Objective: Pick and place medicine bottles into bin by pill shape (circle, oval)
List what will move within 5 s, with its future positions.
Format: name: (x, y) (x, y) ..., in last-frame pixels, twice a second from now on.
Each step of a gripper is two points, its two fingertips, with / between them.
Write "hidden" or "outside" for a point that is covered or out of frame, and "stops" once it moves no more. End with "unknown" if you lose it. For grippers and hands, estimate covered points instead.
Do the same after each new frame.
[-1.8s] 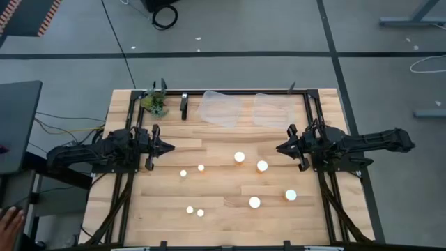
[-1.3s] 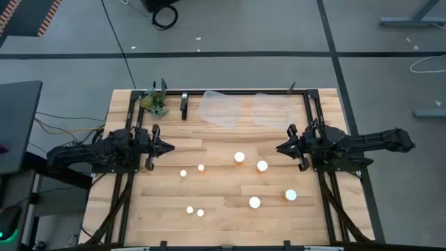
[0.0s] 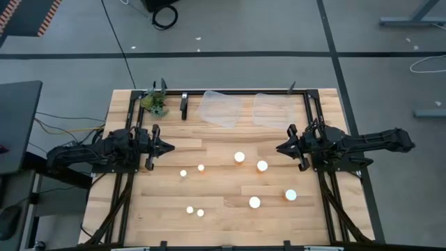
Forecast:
robot's left gripper: (175, 148)/(175, 148) (174, 149)/(174, 150) (173, 154)/(172, 154) (177, 153)/(177, 154) (179, 153)/(179, 154) (179, 153)/(179, 154) (176, 153)/(176, 156) (175, 153)/(176, 156) (175, 156)/(175, 163) (174, 160)/(174, 167) (172, 157)/(172, 164)

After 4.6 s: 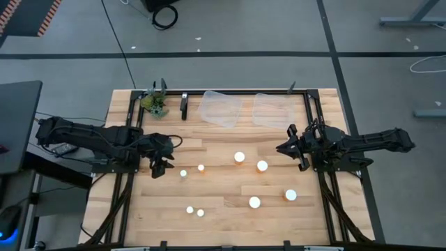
robot's left gripper: (174, 160)/(174, 167) (172, 156)/(173, 164) (175, 159)/(175, 167) (182, 160)/(183, 168) (193, 161)/(193, 169) (199, 161)/(198, 170) (201, 160)/(200, 171) (205, 165)/(203, 175) (205, 165)/(203, 173) stops

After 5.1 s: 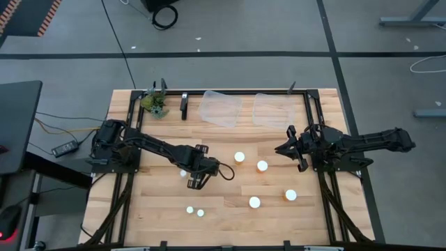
robot's left gripper: (205, 167)/(204, 171) (205, 163)/(205, 168) (210, 148)/(210, 152) (219, 119)/(219, 124) (219, 99)/(220, 103) (217, 95)/(219, 99) (213, 104)/(214, 108) (212, 103)/(213, 107) (211, 103)/(213, 107) (211, 102)/(214, 108) (214, 95)/(217, 102)

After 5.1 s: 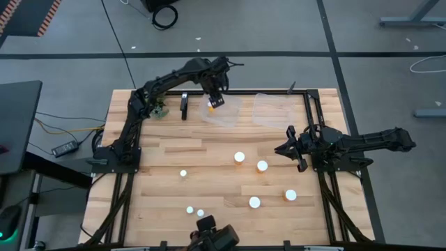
robot's left gripper: (215, 94)/(218, 100) (219, 97)/(221, 103) (213, 101)/(215, 108) (204, 124)/(205, 131) (195, 146)/(195, 153) (187, 160)/(187, 170) (184, 160)/(183, 171) (174, 158)/(173, 169) (177, 163)/(176, 173) (178, 169)/(177, 179) (185, 171)/(184, 181)

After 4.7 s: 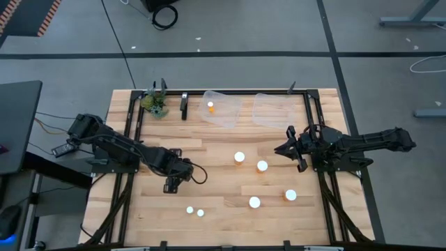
robot's left gripper: (181, 170)/(179, 180) (186, 170)/(185, 179) (186, 172)/(185, 178) (186, 172)/(185, 177) (189, 167)/(189, 172) (196, 156)/(196, 161) (208, 134)/(208, 139) (213, 114)/(213, 119) (221, 103)/(221, 108) (225, 97)/(226, 102) (226, 101)/(227, 105)

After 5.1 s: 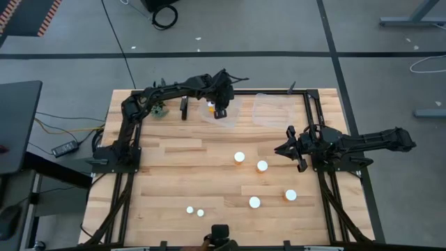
robot's left gripper: (226, 101)/(227, 105) (229, 97)/(230, 101) (224, 107)/(224, 111) (223, 109)/(224, 113) (221, 109)/(223, 116) (220, 105)/(222, 113) (222, 104)/(224, 112) (223, 117)/(223, 126) (214, 128)/(214, 137) (202, 142)/(202, 152) (189, 165)/(187, 175)

